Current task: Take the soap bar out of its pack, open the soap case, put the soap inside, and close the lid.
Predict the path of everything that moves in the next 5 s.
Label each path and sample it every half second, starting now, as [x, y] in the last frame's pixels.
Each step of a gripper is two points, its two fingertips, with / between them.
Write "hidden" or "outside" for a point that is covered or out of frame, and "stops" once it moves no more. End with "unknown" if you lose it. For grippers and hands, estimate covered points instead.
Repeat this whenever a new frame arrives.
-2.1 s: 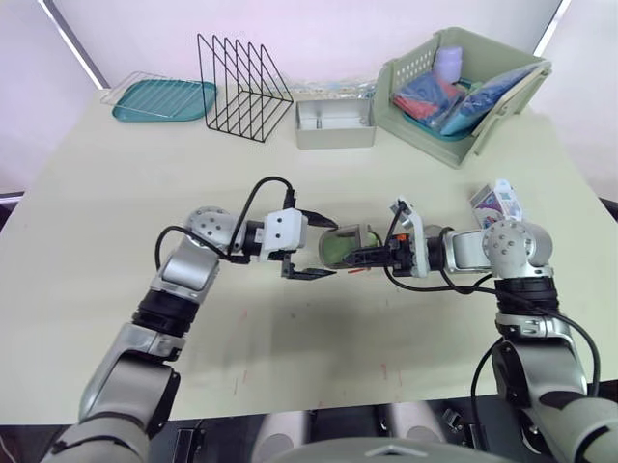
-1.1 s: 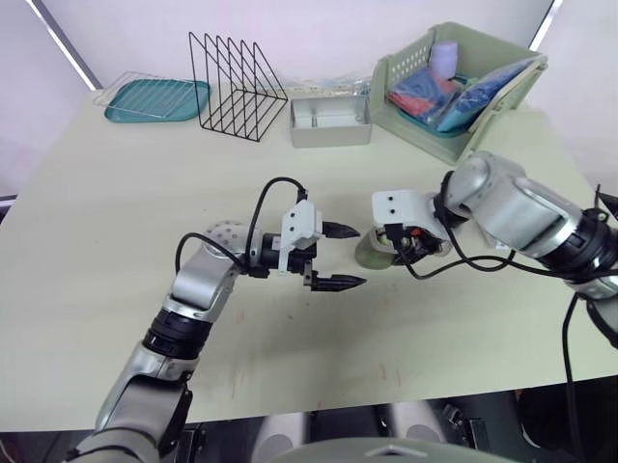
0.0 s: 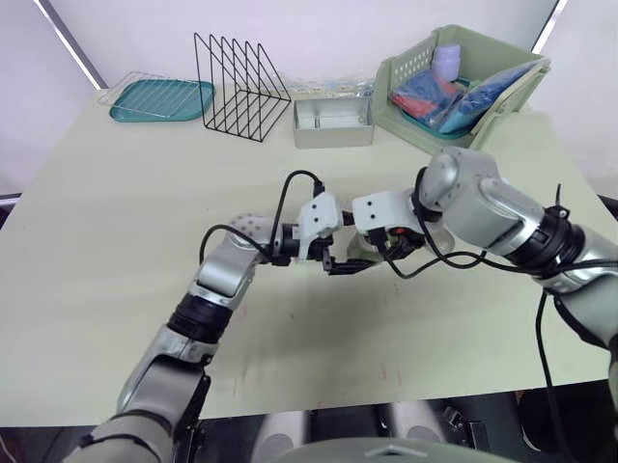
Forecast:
grey translucent soap case body: [370, 245] [370, 244] [368, 242] [365, 246] [357, 254] [351, 260] [350, 262] [353, 275] [362, 273] [363, 277] [366, 278]
green soap bar: [373, 242] [373, 241] [371, 240] [367, 243] [359, 250] [352, 256] [351, 259] [353, 271] [362, 270] [363, 273] [366, 275]
left gripper: [367, 219]/[379, 262] [371, 221]/[383, 264] [371, 229]/[382, 260] [368, 234]/[378, 261] [360, 242]/[369, 268] [353, 248]/[361, 274] [352, 250]/[360, 277] [355, 260]/[362, 290] [362, 258]/[369, 290] [363, 261]/[370, 293] [366, 263]/[371, 295]
right gripper: [368, 235]/[378, 258] [368, 234]/[378, 257] [368, 234]/[378, 257] [369, 235]/[377, 262] [372, 237]/[376, 274] [389, 235]/[385, 277] [465, 227]/[443, 261] [567, 275]/[535, 300] [580, 281]/[547, 304] [543, 256]/[522, 287] [505, 247]/[489, 272]

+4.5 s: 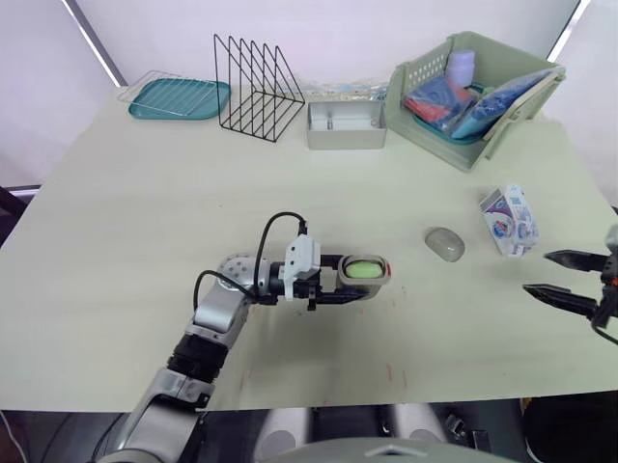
clear domed soap case lid: [445, 244] [445, 244] [444, 244] [444, 243] [442, 242] [424, 230] [392, 252] [378, 258] [374, 260] [371, 262] [369, 264]
right gripper: [543, 256]/[522, 287] [505, 247]/[489, 272] [467, 239]/[456, 258] [443, 234]/[435, 250] [442, 236]/[434, 248] [425, 218]/[420, 240] [394, 234]/[393, 267] [379, 240]/[380, 274] [373, 242]/[376, 275] [368, 244]/[371, 277] [364, 246]/[368, 278]

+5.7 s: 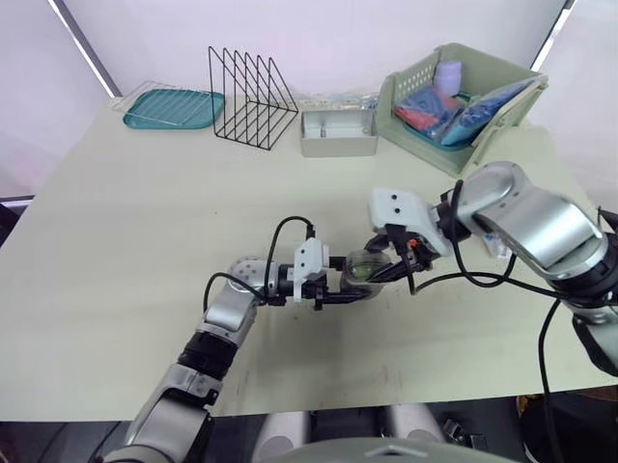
right gripper: [363, 249]/[367, 281] [368, 250]/[371, 283] [366, 249]/[369, 281] [366, 250]/[370, 288] [369, 250]/[374, 297] [381, 256]/[385, 294] [407, 273]/[409, 291] [414, 286]/[415, 292] [397, 290]/[398, 296] [390, 283]/[391, 289] [385, 277]/[386, 283]

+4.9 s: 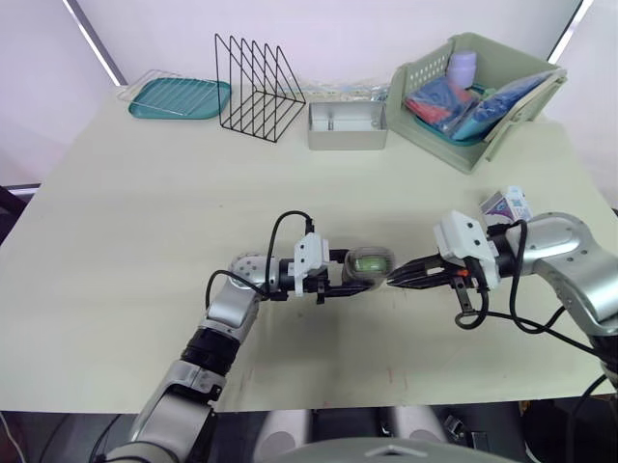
right gripper: [386, 278]/[387, 284] [381, 275]/[382, 281] [380, 274]/[381, 279] [379, 274]/[380, 279] [379, 273]/[380, 279] [379, 272]/[380, 278] [391, 280]/[393, 286] [400, 268]/[402, 274] [398, 244]/[399, 250] [386, 245]/[387, 251] [380, 248]/[381, 253]

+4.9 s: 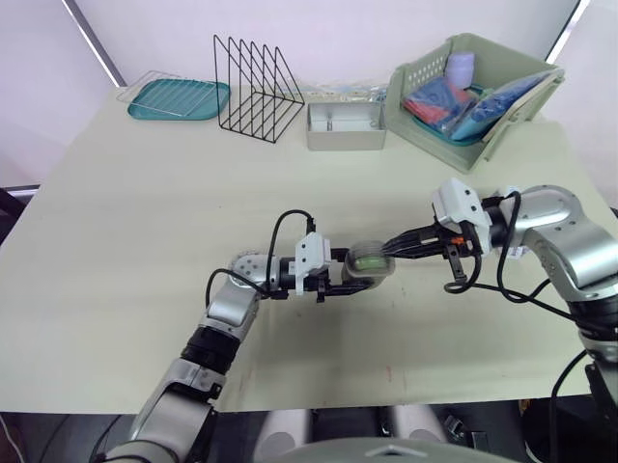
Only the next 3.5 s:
grey translucent soap case body: [367, 269] [366, 269] [364, 269] [362, 270] [360, 271] [358, 273] [356, 277] [353, 280]
green soap bar: [369, 265] [368, 265] [365, 265] [363, 266] [361, 266] [358, 268] [356, 273] [354, 278]
clear domed soap case lid: [370, 258] [369, 258] [366, 257] [364, 255] [361, 254] [358, 253] [355, 252] [351, 252]
right gripper: [380, 248]/[381, 254] [377, 247]/[378, 253] [373, 246]/[374, 255] [380, 247]/[381, 270] [386, 247]/[389, 286] [390, 247]/[392, 295] [388, 245]/[389, 293] [387, 243]/[386, 291]

